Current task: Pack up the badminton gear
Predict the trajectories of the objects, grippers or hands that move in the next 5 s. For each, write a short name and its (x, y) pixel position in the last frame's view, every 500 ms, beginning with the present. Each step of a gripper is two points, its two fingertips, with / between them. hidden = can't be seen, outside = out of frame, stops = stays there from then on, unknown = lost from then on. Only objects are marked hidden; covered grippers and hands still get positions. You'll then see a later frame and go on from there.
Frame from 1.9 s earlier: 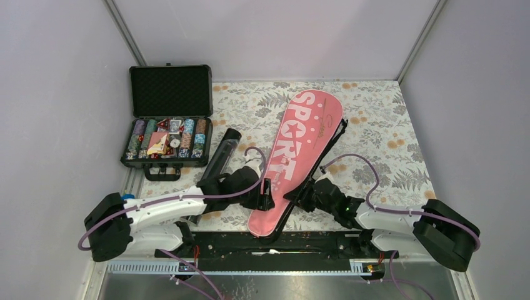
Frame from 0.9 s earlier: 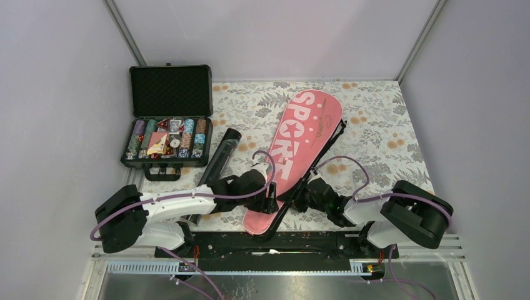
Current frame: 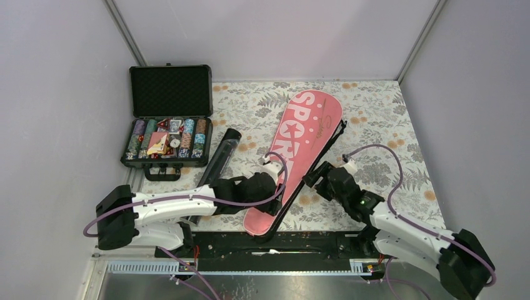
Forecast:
pink racket bag: (297, 152) (297, 152) (295, 154) (293, 158) (291, 161) (291, 165) (286, 167) (284, 169) (283, 169) (282, 171) (279, 172)
robot's left gripper: (268, 198)/(281, 206) (272, 201)/(285, 209) (272, 198)/(286, 209) (279, 196)/(294, 211) (281, 199)/(283, 201) (273, 200)/(273, 200) (263, 198)/(264, 198) (261, 198)/(262, 199) (260, 198)/(260, 198) (259, 200)/(260, 200) (255, 198)/(256, 199)
robot's right gripper: (304, 177)/(315, 185) (302, 170)/(313, 178) (300, 170)/(300, 170) (295, 171)/(295, 171) (295, 173)/(295, 173) (304, 161)/(312, 164) (331, 153)/(342, 153) (336, 153)/(344, 157) (333, 148)/(339, 151) (332, 133)/(337, 133) (327, 122)/(334, 118)

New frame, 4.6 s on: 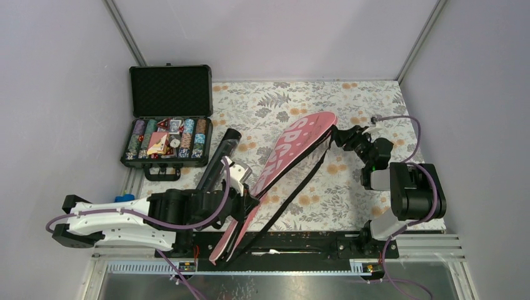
pink racket bag: (282, 172) (277, 172) (277, 174) (277, 174) (277, 174) (277, 173) (277, 173) (284, 165) (300, 152) (311, 146) (316, 139)
robot's left gripper: (258, 200)/(259, 200) (254, 198)/(255, 199) (253, 199)/(254, 200) (253, 199)/(253, 199) (253, 199)/(253, 199) (253, 199)/(253, 199) (252, 198)/(253, 199) (258, 192)/(259, 193) (275, 174)/(276, 175) (281, 164)/(294, 174) (258, 185)/(264, 208)
robot's right gripper: (332, 129)/(337, 129) (326, 125)/(333, 119) (328, 132)/(336, 125) (328, 131)/(335, 125) (329, 128)/(335, 122) (326, 126)/(329, 124) (328, 125)/(328, 125) (319, 135)/(319, 135) (299, 154)/(299, 154) (298, 160)/(298, 160) (307, 152)/(307, 152)

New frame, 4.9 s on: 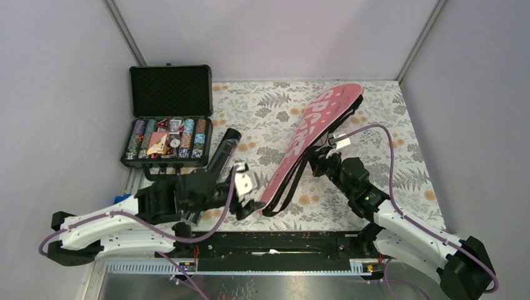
pink racket bag: (316, 139) (318, 138) (318, 137) (323, 136) (325, 132) (328, 131) (329, 135) (330, 135) (333, 134) stops
robot's left gripper: (259, 181)/(266, 203) (264, 198)/(268, 223) (266, 193)/(272, 212) (269, 197)/(272, 206) (275, 193)/(278, 199) (277, 189)/(280, 194) (271, 178)/(280, 197) (269, 177)/(276, 199) (276, 181)/(279, 190) (276, 180)/(279, 189) (271, 186)/(275, 194)
robot's right gripper: (306, 152)/(306, 152) (311, 150)/(311, 150) (311, 151)/(311, 151) (306, 156)/(306, 156) (294, 173)/(294, 173) (287, 191)/(287, 191) (289, 195)/(289, 195) (291, 193)/(291, 193) (289, 196)/(289, 196) (280, 196)/(280, 196) (289, 191)/(303, 179)

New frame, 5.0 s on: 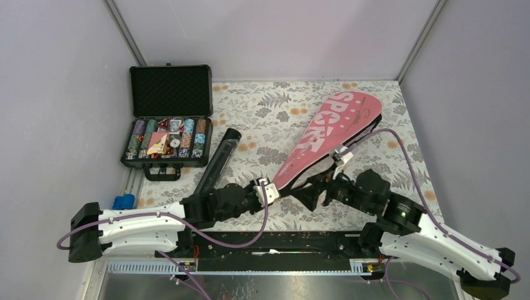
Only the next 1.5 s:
pink racket bag: (334, 135) (333, 141) (336, 145) (336, 146)
robot's left gripper: (271, 187)/(274, 195) (271, 191)/(277, 202) (265, 177)/(281, 201) (245, 160)/(265, 179)
robot's right gripper: (292, 191)/(306, 179) (320, 186)/(340, 178) (330, 180)/(353, 177) (345, 171)/(368, 170)

